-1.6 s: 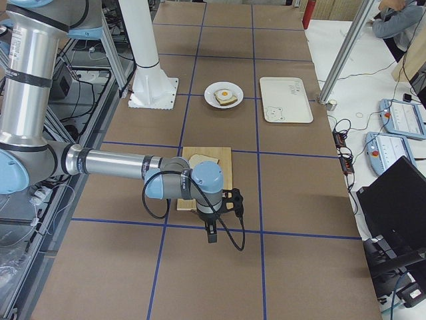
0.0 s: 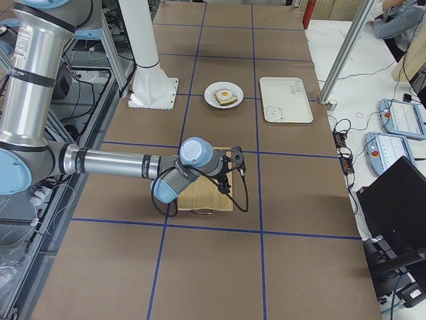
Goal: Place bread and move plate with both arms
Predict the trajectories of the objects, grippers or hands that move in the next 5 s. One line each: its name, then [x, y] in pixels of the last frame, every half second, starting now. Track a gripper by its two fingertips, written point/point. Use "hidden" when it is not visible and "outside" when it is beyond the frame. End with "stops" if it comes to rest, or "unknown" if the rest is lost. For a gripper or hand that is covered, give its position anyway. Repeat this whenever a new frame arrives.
left gripper: [226, 194]/[228, 191] [218, 189]/[220, 186] [210, 185]/[211, 181] [203, 182]/[205, 178] [201, 182]/[203, 178] [201, 180]/[203, 176] [202, 179]/[203, 175] [203, 176]/[204, 172] [210, 169]/[211, 166] [221, 150]/[222, 147] [232, 129]/[234, 125]

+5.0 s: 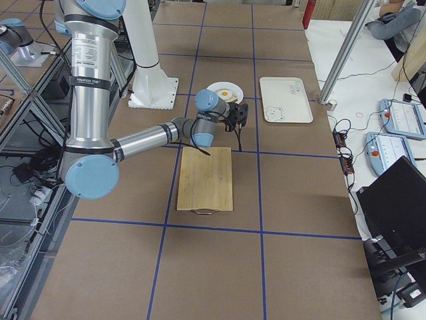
plain bread slice: hidden hidden [238, 85] [233, 89] [230, 92] [229, 91] [229, 91] hidden hidden [229, 91] [229, 91]
left gripper: [232, 130]/[234, 127] [233, 111]/[234, 108] [233, 92]/[234, 88] [228, 91]/[230, 87] [222, 94]/[227, 89] [222, 97]/[228, 94] [233, 110]/[238, 109] [250, 140]/[250, 138] [238, 181]/[238, 179] [228, 215]/[228, 212] [224, 217]/[224, 215]
right gripper: outside outside outside outside outside outside outside [248, 13]/[250, 12] [238, 36]/[241, 35] [229, 58]/[232, 56] [222, 75]/[225, 71]

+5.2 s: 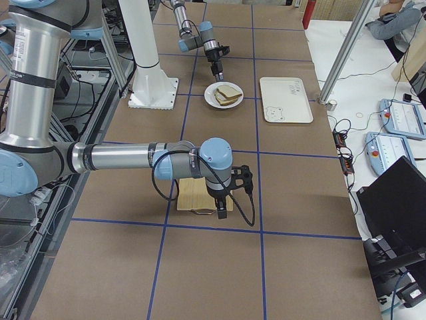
plain bread slice: [229, 91] [229, 92] [229, 92] [230, 92] [229, 93] [229, 93] [235, 84] [255, 81] [279, 80] [286, 84] [288, 89]
white plate with egg toast: [224, 95] [224, 95] [224, 95] [224, 95] [224, 96] [224, 97] [229, 88] [251, 85] [277, 85] [285, 89] [288, 95]
right gripper: [218, 83]/[222, 79] [219, 84]/[221, 81] [219, 85]/[221, 83] [219, 85]/[221, 84] [218, 85]/[220, 84] [217, 85]/[218, 84] [221, 79]/[223, 77] [240, 77]/[241, 76] [263, 77]/[265, 76] [270, 82]/[272, 80] [272, 86]/[274, 85]

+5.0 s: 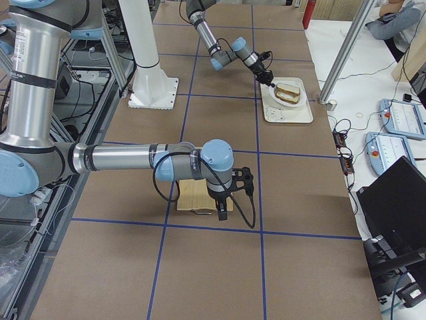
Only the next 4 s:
left gripper: [223, 221]/[223, 218] [222, 222]/[222, 219] [221, 223]/[221, 220] [219, 226]/[219, 223] [217, 230]/[217, 227] [216, 233]/[216, 231] stops
right gripper: [272, 87]/[274, 85] [264, 75]/[266, 74] [255, 63]/[257, 62] outside outside outside outside outside outside

